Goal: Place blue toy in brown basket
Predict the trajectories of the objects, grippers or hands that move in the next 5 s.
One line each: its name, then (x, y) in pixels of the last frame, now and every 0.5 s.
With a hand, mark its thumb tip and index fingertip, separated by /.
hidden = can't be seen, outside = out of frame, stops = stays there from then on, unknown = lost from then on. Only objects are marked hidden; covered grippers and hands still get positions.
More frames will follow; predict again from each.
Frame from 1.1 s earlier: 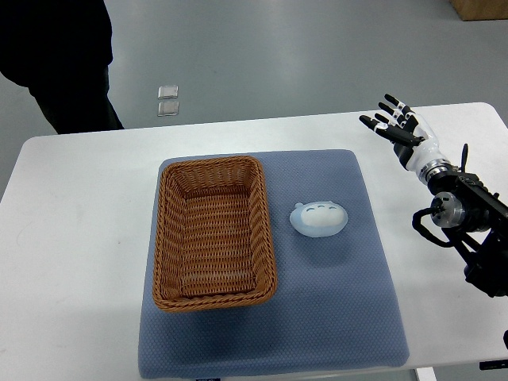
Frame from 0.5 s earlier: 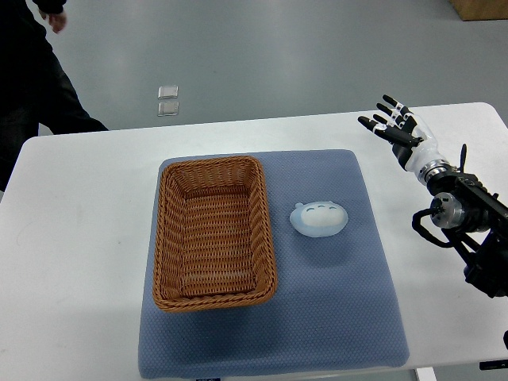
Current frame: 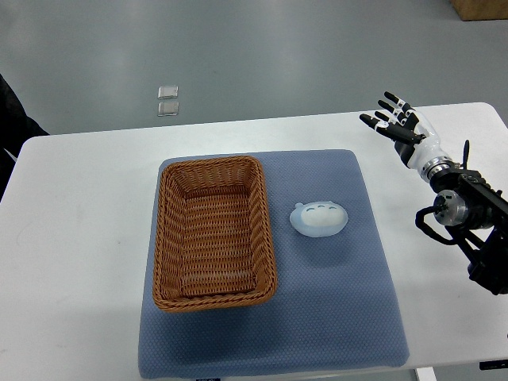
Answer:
light blue plush toy: (319, 219) (319, 219) (319, 219) (319, 219) (319, 219) (318, 208) (318, 193) (316, 179) (243, 191) (209, 206) (210, 213)
right robot hand: (377, 129)/(361, 117) (380, 125)/(363, 114) (382, 121)/(364, 111) (363, 157)/(341, 131) (339, 203)/(312, 156) (330, 203)/(306, 161) (324, 192)/(306, 162) (318, 182)/(306, 162) (245, 194)/(229, 173) (223, 206)/(191, 167) (280, 154)/(269, 100)

